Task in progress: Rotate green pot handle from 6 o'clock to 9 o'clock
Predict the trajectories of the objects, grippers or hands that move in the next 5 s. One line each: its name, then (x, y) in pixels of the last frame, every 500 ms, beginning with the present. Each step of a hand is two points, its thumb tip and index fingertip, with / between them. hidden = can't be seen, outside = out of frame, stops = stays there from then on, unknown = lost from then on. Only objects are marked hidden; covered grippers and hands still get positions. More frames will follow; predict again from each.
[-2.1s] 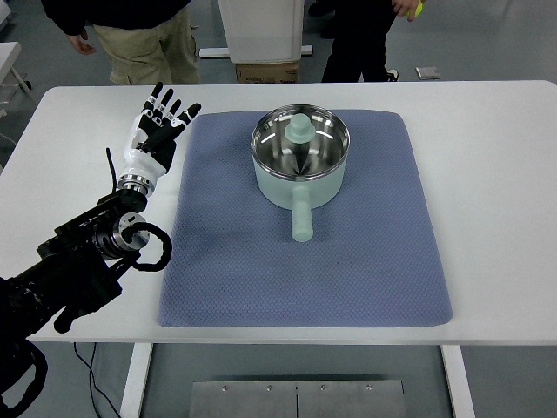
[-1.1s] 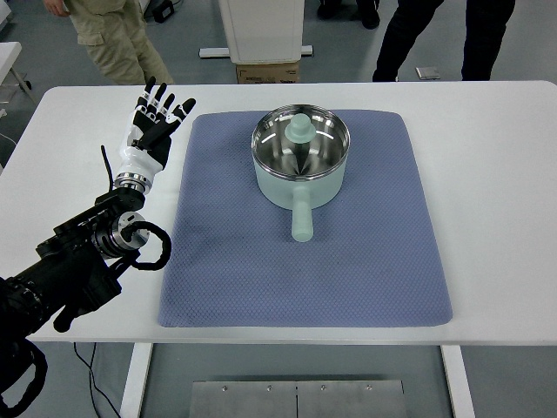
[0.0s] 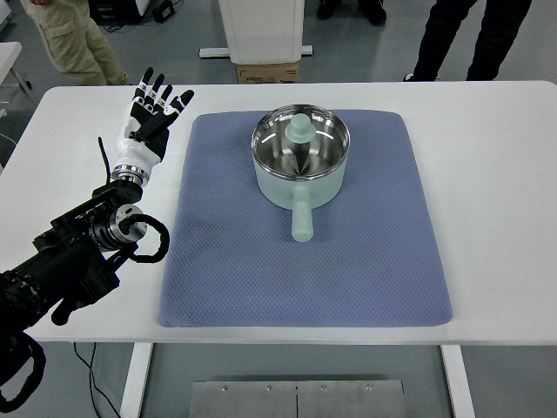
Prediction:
black and white robot hand: (191, 92)/(151, 70) (199, 77)/(158, 44) (206, 61)/(166, 18) (225, 53)/(189, 3) (253, 60)/(226, 0) (280, 79)/(268, 0) (304, 105)/(313, 1) (322, 124)/(350, 9) (337, 150)/(385, 39) (345, 180)/(410, 81) (342, 203)/(419, 120)

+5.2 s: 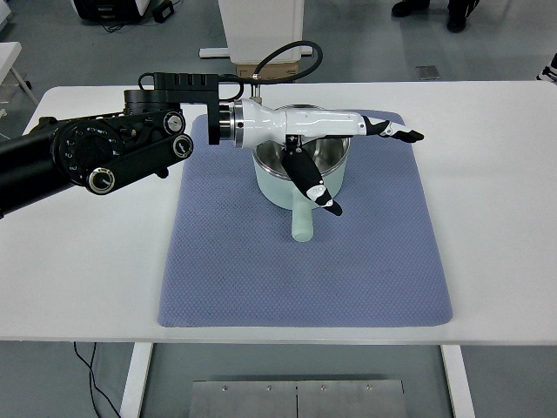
black and white robot hand: (340, 213)/(422, 137) (322, 240)/(408, 183) (308, 251)/(395, 206) (301, 259)/(388, 222) (294, 266)/(382, 238) (287, 274)/(376, 254) (279, 271)/(368, 255) (271, 262)/(360, 246) (265, 255)/(355, 240) (257, 252)/(348, 240) (250, 251)/(339, 243)

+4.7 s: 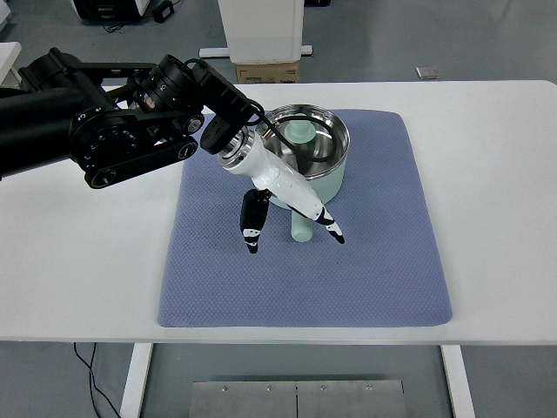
green pot with glass lid: (300, 163) (300, 163) (298, 163) (298, 163) (297, 162) (296, 162) (294, 162) (292, 162) (287, 161) (284, 162) (283, 162)
black and white robot hand: (253, 253)/(343, 242) (248, 249)/(336, 244) (243, 244)/(330, 241) (243, 243)/(329, 242) (238, 238)/(322, 239) (234, 237)/(319, 238) (227, 236)/(312, 238) (219, 236)/(306, 238) (200, 232)/(287, 234) (185, 229)/(271, 231) (174, 229)/(260, 230)

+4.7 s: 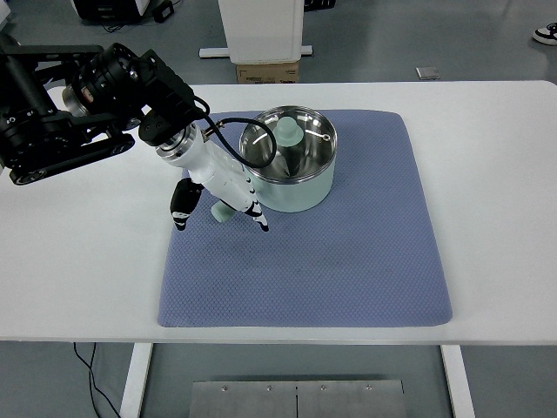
black and white robot hand: (180, 229)/(266, 230) (171, 229)/(256, 230) (158, 228)/(243, 227) (143, 225)/(229, 223) (130, 214)/(215, 210) (126, 210)/(209, 204) (122, 207)/(204, 198) (119, 203)/(200, 193) (118, 202)/(199, 192) (131, 217)/(215, 206) (157, 228)/(244, 213)

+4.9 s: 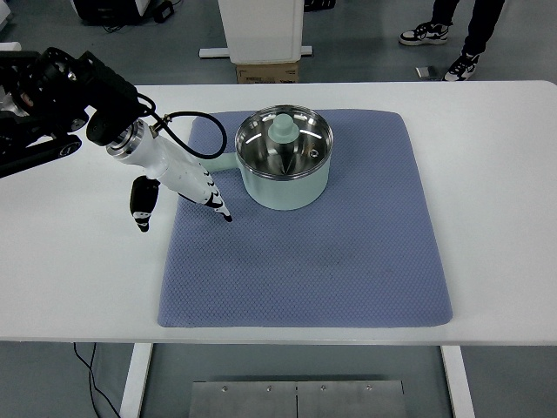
black and white robot hand: (144, 231)/(231, 220) (201, 220)/(292, 188) (250, 200)/(342, 143) (270, 141)/(339, 46) (262, 88)/(288, 1) (227, 66)/(219, 0) (210, 67)/(185, 4) (204, 77)/(169, 20) (204, 82)/(164, 32) (205, 81)/(162, 38) (204, 85)/(161, 48)

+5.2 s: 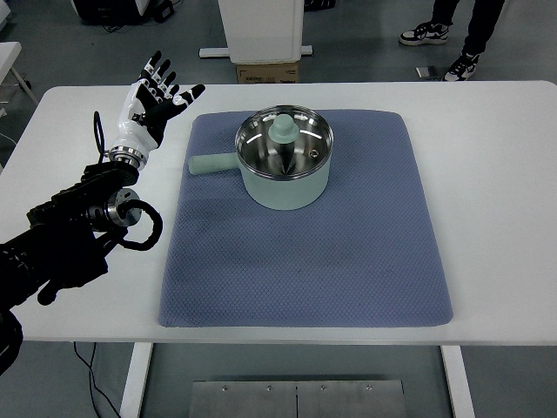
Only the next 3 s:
black and white robot hand: (203, 88)/(159, 53) (202, 91)/(158, 58) (201, 94)/(157, 64) (200, 96)/(156, 67) (198, 91)/(154, 63) stops

